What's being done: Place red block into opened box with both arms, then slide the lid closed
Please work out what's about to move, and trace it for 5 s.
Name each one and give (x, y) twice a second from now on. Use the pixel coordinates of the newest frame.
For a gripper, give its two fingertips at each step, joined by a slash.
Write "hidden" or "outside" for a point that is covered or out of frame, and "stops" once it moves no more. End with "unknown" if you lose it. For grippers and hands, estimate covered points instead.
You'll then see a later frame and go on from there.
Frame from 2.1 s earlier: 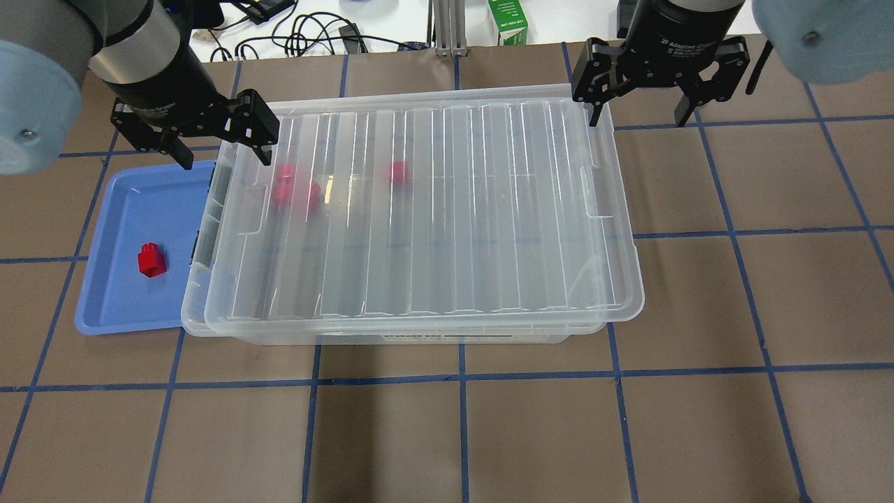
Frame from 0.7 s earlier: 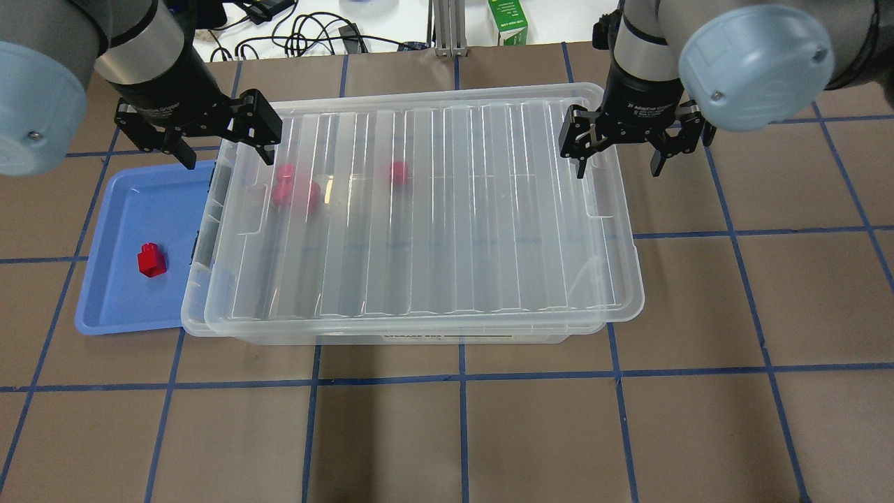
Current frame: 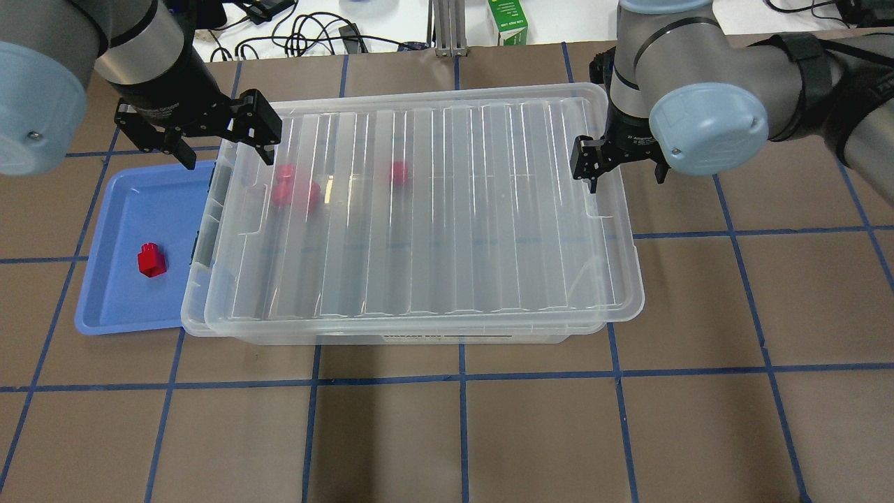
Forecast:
clear plastic lid: (423, 211) (432, 211) (467, 209) (505, 207) (538, 205) (544, 205) (549, 205) stops
robot's left gripper: (197, 163)/(268, 158) (197, 163)/(268, 158) (197, 163)/(268, 158) (196, 162)/(268, 157) (195, 161)/(267, 157) (190, 161)/(262, 156) (187, 159)/(259, 154) (180, 157)/(253, 152) (100, 157)/(171, 148) (78, 214)/(136, 196) (111, 260)/(158, 238)
robot's right gripper: (589, 189)/(651, 181) (610, 197)/(671, 183) (657, 192)/(720, 179) (707, 191)/(772, 180) (721, 190)/(787, 181) (734, 189)/(801, 181) (734, 175)/(803, 167) (678, 139)/(750, 135) (597, 150)/(674, 153) (589, 157)/(667, 159) (589, 157)/(667, 158)

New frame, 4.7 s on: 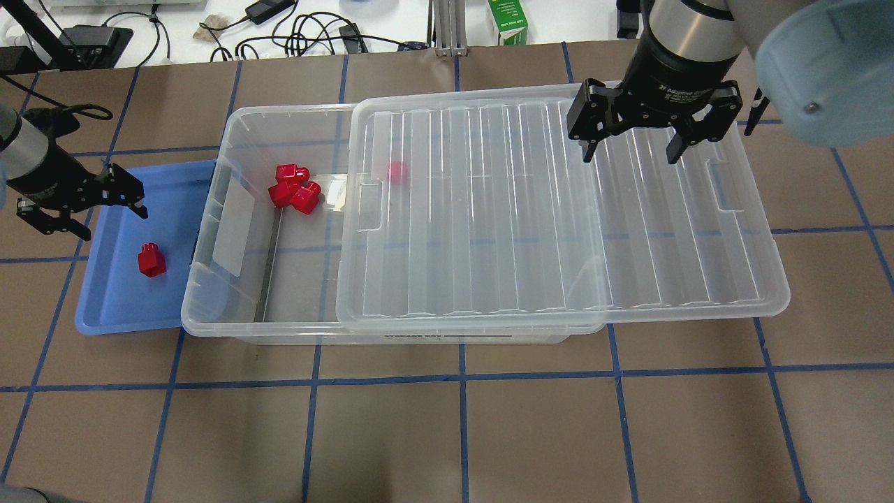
red block: (151, 260) (151, 260) (150, 259) (144, 253) (166, 204) (199, 174) (250, 199) (282, 231) (295, 246) (309, 262) (314, 268)
robot's left gripper: (91, 236)/(144, 215) (121, 268)/(167, 247) (134, 276)/(174, 258) (142, 265)/(159, 258) (130, 214)/(150, 208) (199, 179)/(222, 176) (252, 216)/(273, 213) (288, 252)/(307, 249) (299, 273)/(317, 271) (285, 257)/(323, 252) (242, 193)/(299, 185)
robot's right gripper: (589, 157)/(666, 158) (589, 157)/(667, 158) (589, 158)/(666, 159) (588, 158)/(666, 159) (588, 158)/(666, 159) (591, 157)/(669, 158) (646, 141)/(723, 143) (771, 156)/(844, 154) (786, 178)/(853, 174) (778, 193)/(841, 189) (749, 194)/(809, 189)

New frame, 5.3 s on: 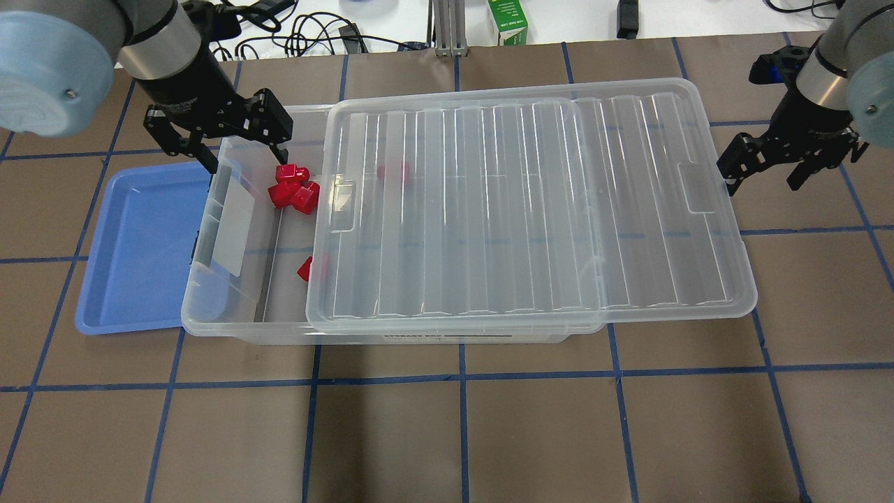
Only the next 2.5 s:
clear plastic lid: (522, 207) (474, 210) (436, 211) (414, 211) stops
robot's left gripper: (218, 169)/(282, 160) (189, 156)/(259, 149) (194, 154)/(266, 149) (183, 149)/(256, 145) (185, 145)/(257, 140) (187, 145)/(259, 138)
robot's right gripper: (728, 193)/(788, 187) (679, 193)/(739, 188) (628, 191)/(688, 186) (619, 181)/(680, 175) (622, 131)/(692, 125) (598, 124)/(675, 121)

